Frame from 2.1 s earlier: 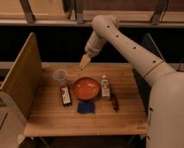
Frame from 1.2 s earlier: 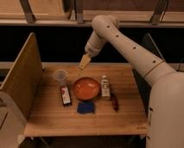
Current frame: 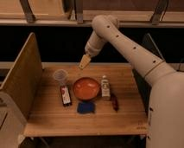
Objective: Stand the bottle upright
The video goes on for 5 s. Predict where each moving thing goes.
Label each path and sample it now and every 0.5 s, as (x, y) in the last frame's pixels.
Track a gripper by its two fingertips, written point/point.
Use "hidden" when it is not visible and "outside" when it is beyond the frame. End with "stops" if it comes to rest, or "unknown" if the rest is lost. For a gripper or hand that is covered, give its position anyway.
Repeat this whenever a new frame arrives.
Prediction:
robot's right gripper: (80, 69)/(87, 58) (93, 69)/(104, 59) (110, 68)/(124, 59) (109, 72)/(125, 65) (108, 75)/(123, 70) (106, 76)/(121, 71) (105, 80)/(121, 77) (105, 80)/(121, 78) (103, 78)/(118, 79) (102, 78)/(117, 79) (101, 79)/(116, 80)

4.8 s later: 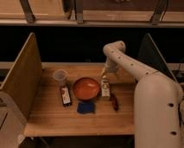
clear bottle with white label: (106, 88) (106, 88) (106, 88) (106, 88) (106, 88) (106, 88) (105, 88) (105, 87) (105, 86) (105, 82) (104, 78)
robot's right gripper: (102, 78)/(117, 79) (100, 81)/(114, 82) (98, 81)/(112, 82) (95, 82)/(109, 82) (98, 81)/(112, 81) (99, 82)/(111, 82) (104, 82)/(106, 82) (105, 79)/(106, 79) (104, 75)/(105, 75) (104, 70)/(105, 70) (102, 65)/(103, 65)

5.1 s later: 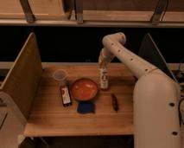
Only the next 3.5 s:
clear bottle with white label: (104, 77) (102, 75) (102, 75) (103, 73) (101, 73) (100, 73) (101, 75) (101, 75)
robot's right gripper: (102, 64)/(103, 64) (100, 63)/(101, 63) (99, 63)/(100, 62) (99, 62)/(100, 62) (96, 61)/(97, 61) (96, 63)/(97, 62) (94, 66)/(101, 62) (93, 68)/(106, 60)

